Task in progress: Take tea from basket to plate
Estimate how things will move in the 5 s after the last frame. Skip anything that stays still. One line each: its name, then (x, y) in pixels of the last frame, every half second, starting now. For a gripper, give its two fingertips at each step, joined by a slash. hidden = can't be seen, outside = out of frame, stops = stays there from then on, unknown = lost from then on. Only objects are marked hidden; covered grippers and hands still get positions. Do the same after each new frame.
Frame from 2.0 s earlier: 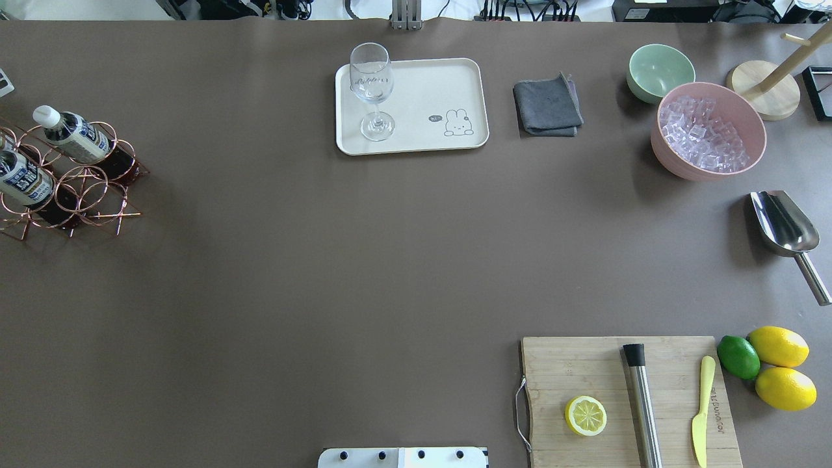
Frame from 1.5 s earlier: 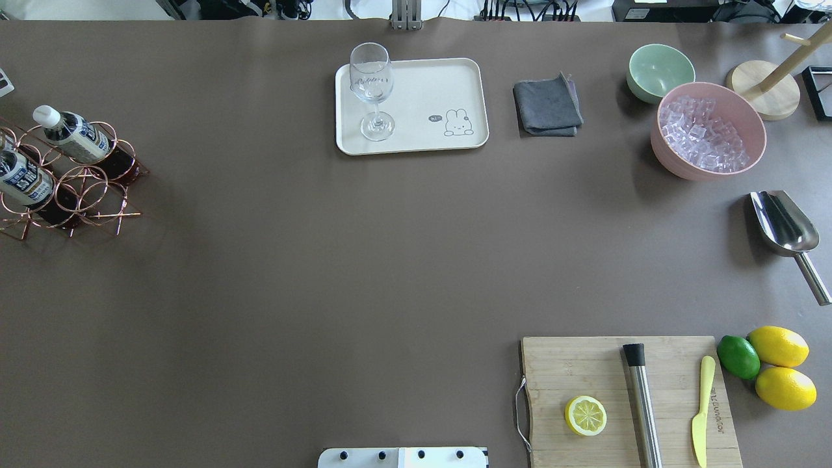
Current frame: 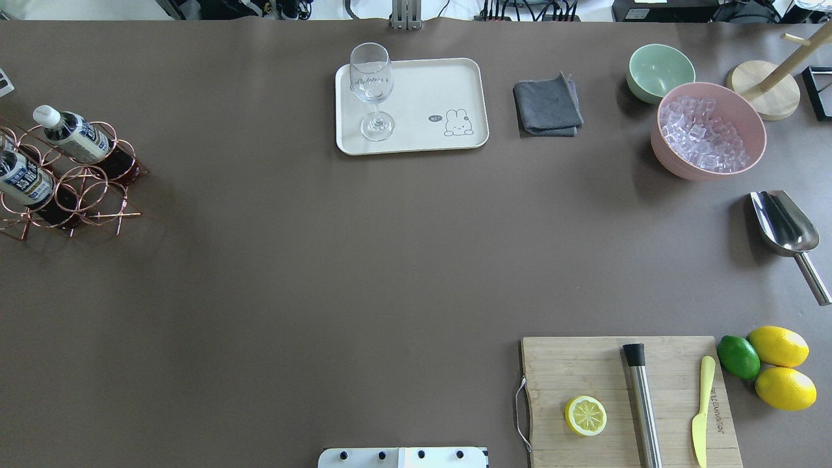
copper wire basket: (58, 177) (57, 178) (59, 179) (68, 177) (87, 168) (106, 169) (140, 178) (177, 188) (230, 205) (311, 230) (348, 252)
tea bottle with white cap: (91, 146) (92, 145) (97, 143) (110, 141) (141, 137) (168, 139) (205, 150) (241, 156) (292, 167) (368, 188) (401, 211)
tea bottle with white cap: (34, 187) (31, 190) (32, 190) (42, 186) (68, 181) (92, 180) (123, 187) (167, 200) (227, 218) (312, 243) (350, 269)
tea bottle with white cap: (10, 151) (6, 152) (7, 150) (13, 142) (35, 128) (58, 123) (102, 126) (131, 142) (180, 164) (259, 194) (293, 222)
robot's left gripper: outside outside outside outside outside (12, 73)/(7, 85) (48, 74)/(41, 87) (88, 88)/(84, 102) (177, 115)/(175, 129) (290, 148)/(290, 162) (355, 190)/(357, 203)
robot's right gripper: outside outside outside outside outside outside outside outside (810, 161)/outside (742, 125)/(780, 106) (649, 131)/(676, 102)

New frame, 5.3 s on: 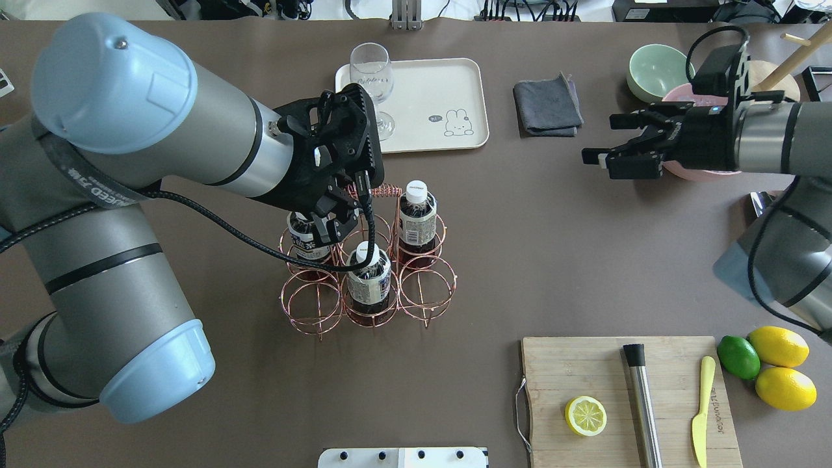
copper wire basket: (367, 263) (379, 264) (387, 265) stops
tea bottle with white cap: (417, 222) (429, 223) (435, 224) (435, 224) (435, 224) (435, 224) (435, 224) (435, 224) (435, 223) (435, 216) (433, 201)
tea bottle with white cap: (369, 282) (380, 283) (387, 283) stops
tea bottle with white cap: (311, 237) (324, 239) (333, 241) stops
robot's left gripper: (359, 195)/(361, 208) (365, 207)/(367, 220) stops
robot's right gripper: (579, 155)/(605, 123) (501, 194)/(523, 156) (469, 211)/(493, 167) (445, 213)/(472, 168) (432, 207)/(460, 162) (423, 215)/(451, 169) (411, 213)/(439, 169) (407, 208)/(428, 177) (409, 206)/(426, 179) (414, 195)/(425, 179) (411, 165)/(423, 149)

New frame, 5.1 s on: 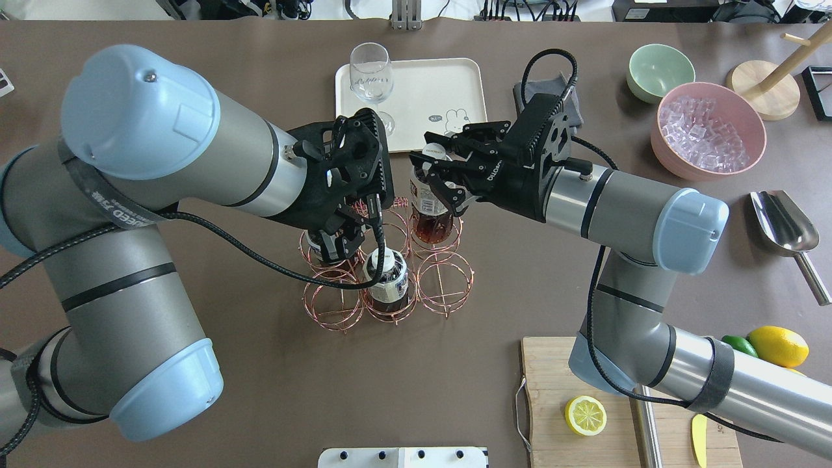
copper wire basket: (387, 265) (387, 265) (382, 264) (338, 249) (294, 235) (230, 215) (156, 195) (109, 178) (65, 167) (46, 177) (46, 175)
tea bottle with white cap: (433, 198) (441, 156) (485, 100) (471, 85) (458, 71) (450, 64) (450, 69) (448, 75) stops
tea bottle with white cap: (387, 281) (387, 281) (382, 279) (336, 266) (290, 252) (225, 233) (145, 212) (88, 192) (36, 179) (15, 191) (14, 190)
tea bottle with white cap: (333, 241) (333, 240) (326, 236) (280, 223) (235, 209) (173, 187) (105, 157) (61, 142) (21, 135) (5, 156) (5, 155)
robot's left gripper: (365, 211)/(367, 224) (365, 211)/(367, 225) (363, 207)/(365, 220) (335, 177)/(337, 191) (254, 159)/(255, 172) (149, 140)/(149, 154) (56, 119)/(54, 132) outside outside outside outside
robot's right gripper: (410, 156)/(423, 139) (416, 112)/(430, 95) (473, 40)/(487, 24) (480, 1)/outside outside (437, 11)/(451, 3) (435, 20)/(450, 12) (431, 27)/(446, 19) (423, 29)/(450, 14) (414, 23)/(456, 0) (444, 18)/outside

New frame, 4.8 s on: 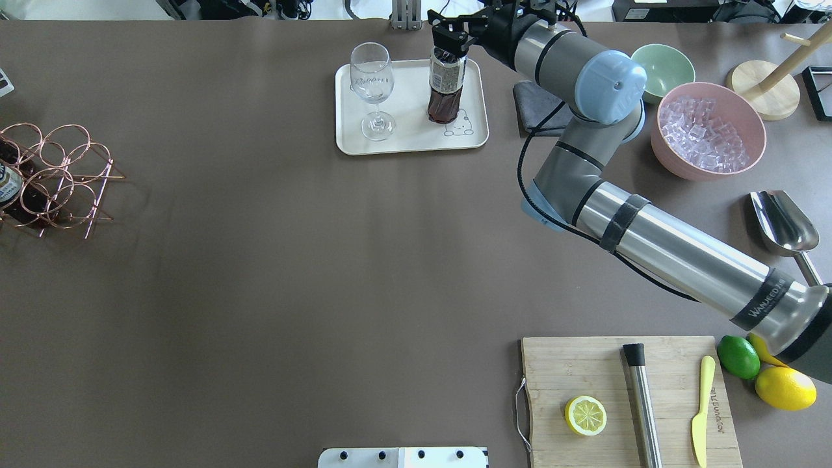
robot's right gripper: (429, 15)/outside (483, 31)/(528, 9) (565, 46)/(619, 25) (702, 53)/(761, 38) (831, 103)/outside outside outside outside outside outside outside

